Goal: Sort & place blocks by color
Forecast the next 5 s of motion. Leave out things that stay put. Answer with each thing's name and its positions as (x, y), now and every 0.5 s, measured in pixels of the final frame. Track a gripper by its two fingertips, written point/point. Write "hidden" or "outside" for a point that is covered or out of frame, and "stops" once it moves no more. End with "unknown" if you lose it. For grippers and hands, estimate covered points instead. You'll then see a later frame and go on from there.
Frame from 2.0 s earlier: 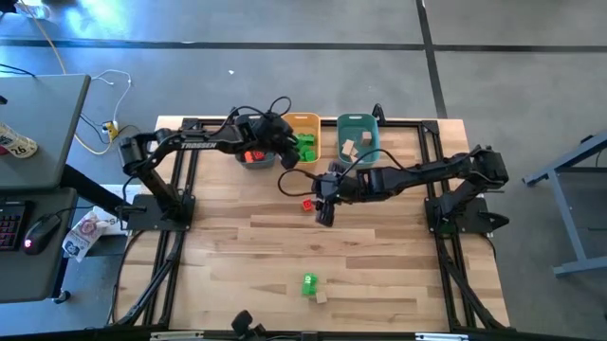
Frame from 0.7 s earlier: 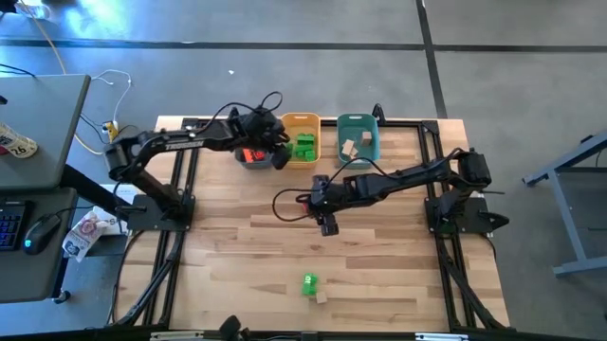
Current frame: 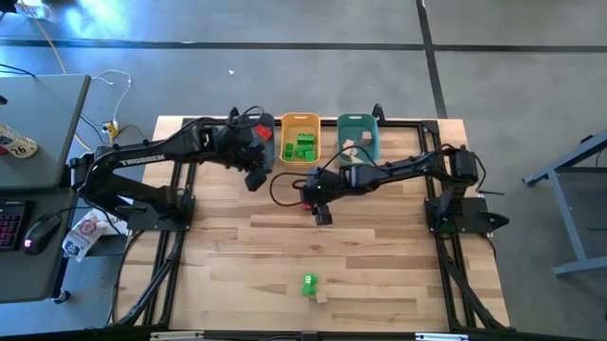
small red brick: (307, 205) hidden hidden (304, 198) (302, 187) (299, 169) (295, 153) (294, 141) (294, 135) (290, 138) (288, 143)
robot's left gripper: (266, 160)/(271, 170) (266, 166)/(270, 177) (265, 166)/(270, 177) (265, 166)/(270, 177) (278, 163)/(278, 177) (282, 154)/(284, 169) (281, 145)/(285, 159) (284, 137)/(289, 152) (284, 134)/(291, 149) (285, 134)/(292, 149) (292, 136)/(297, 150)
robot's right gripper: (304, 209)/(302, 197) (306, 212)/(304, 200) (306, 209)/(305, 203) (304, 203)/(304, 197) (299, 192)/(300, 185) (298, 175)/(299, 169) (293, 161)/(294, 155) (292, 146)/(293, 140) (292, 138)/(293, 133) (287, 142)/(288, 137) (286, 146)/(287, 142)

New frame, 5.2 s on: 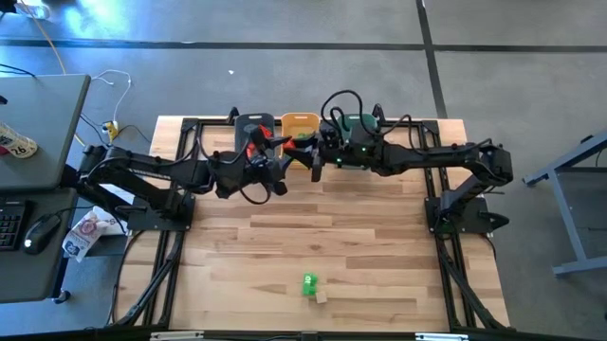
small red brick: (288, 145) (290, 144) (290, 144) (289, 146) (278, 141) (269, 131) hidden hidden hidden hidden (267, 143)
robot's left gripper: (293, 138)/(298, 153) (292, 139)/(297, 151) (292, 138)/(295, 147) (291, 140)/(294, 148) (280, 134)/(283, 141) (271, 126)/(274, 134) (261, 122)/(265, 129) (258, 127)/(262, 133) (258, 138)/(262, 143) (258, 142)/(263, 148) (251, 144)/(259, 153)
robot's right gripper: (286, 147)/(288, 142) (286, 147)/(288, 142) (286, 148)/(288, 143) (286, 151)/(288, 142) (287, 147)/(290, 136) (291, 172)/(293, 160) (300, 209)/(297, 194) (309, 222)/(305, 207) (312, 223)/(308, 209) (315, 226)/(310, 212) (320, 243)/(313, 230)

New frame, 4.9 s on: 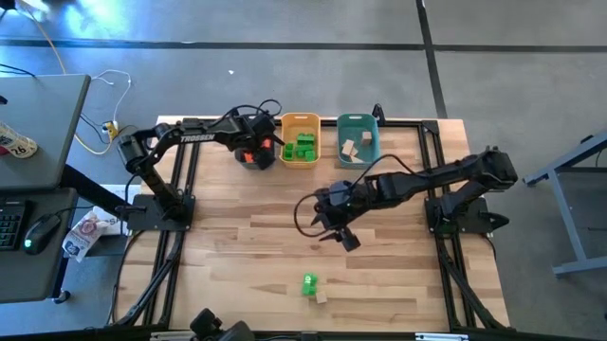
wooden block: (322, 296) (322, 296) (322, 296) (322, 296) (322, 296) (322, 296) (322, 296) (322, 296) (321, 297) (325, 282) (328, 221)
robot's left gripper: (253, 144)/(261, 153) (258, 149)/(265, 159) (262, 168)/(268, 179) (263, 198)/(269, 210) (262, 205)/(268, 218) (262, 211)/(268, 223) stops
robot's right gripper: (319, 239)/(312, 226) (324, 257)/(315, 244) (322, 271)/(311, 261) (320, 285)/(309, 275) (319, 296)/(313, 282) (322, 304)/(318, 288) (323, 305)/(321, 290) (322, 305)/(320, 290) (322, 303)/(321, 296) (323, 286)/(323, 278) (328, 226)/(330, 220)

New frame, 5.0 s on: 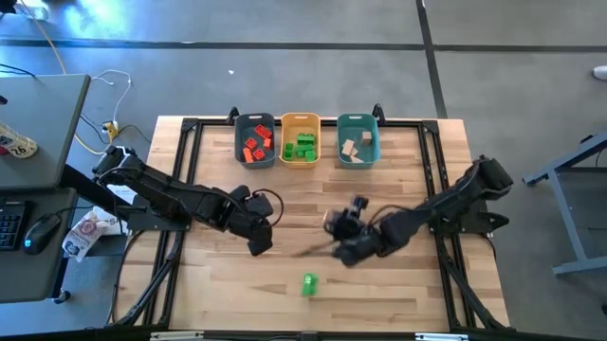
wooden block: (328, 217) (336, 176) (346, 160) (353, 149) hidden hidden hidden hidden (366, 155) stops
robot's left gripper: (264, 214)/(270, 227) (264, 219)/(269, 233) (273, 225)/(276, 239) (278, 227)/(280, 242) (277, 233)/(281, 247) (282, 245)/(283, 260) (269, 231)/(271, 246) (254, 213)/(258, 228) (242, 198)/(248, 211) stops
robot's right gripper: (329, 222)/(331, 216) (343, 167)/(347, 162) (358, 141)/(363, 137) (357, 146)/(361, 142) (354, 154)/(359, 149) (354, 154)/(361, 148) (348, 157)/(356, 150) (332, 191)/(337, 181) (321, 222)/(323, 210) (318, 247)/(315, 234) (322, 267)/(313, 252)

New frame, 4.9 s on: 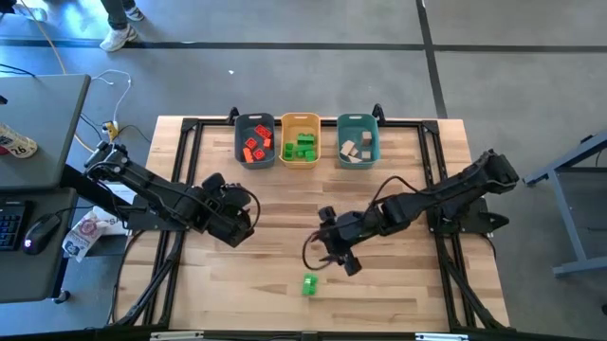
green brick: (309, 284) (309, 284) (309, 284) (309, 284) (309, 284) (308, 285) (307, 285) (298, 262) (292, 203) (299, 148) (303, 136)
robot's left gripper: (241, 196)/(249, 209) (240, 199)/(249, 211) (240, 200)/(249, 212) (241, 200)/(250, 212) (242, 201)/(251, 212) (243, 201)/(252, 213) (243, 201)/(252, 213) (243, 201)/(252, 213) (245, 201)/(253, 213) (255, 205)/(262, 218) (272, 206)/(275, 220)
robot's right gripper: (319, 259)/(312, 243) (328, 284)/(315, 273) (322, 290)/(310, 279) (319, 289)/(307, 280) (317, 288)/(304, 278) (315, 287)/(303, 277) (314, 285)/(306, 277) (306, 271)/(300, 263) (295, 208)/(293, 199) (302, 150)/(305, 141) (303, 138)/(308, 131)

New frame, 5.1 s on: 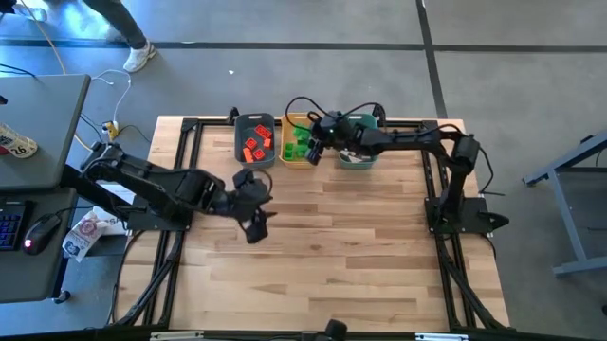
robot's left gripper: (273, 200)/(276, 213) (269, 190)/(272, 200) (256, 189)/(258, 198) (243, 184)/(244, 193) (236, 190)/(236, 199) (236, 199)/(234, 209) stops
robot's right gripper: (303, 139)/(307, 132) (306, 147)/(311, 139) (307, 147)/(313, 136) (312, 152)/(316, 139) (321, 171)/(322, 157) (332, 168)/(332, 153) (370, 164)/(373, 149) (390, 171)/(393, 158) (381, 179)/(384, 167) stops

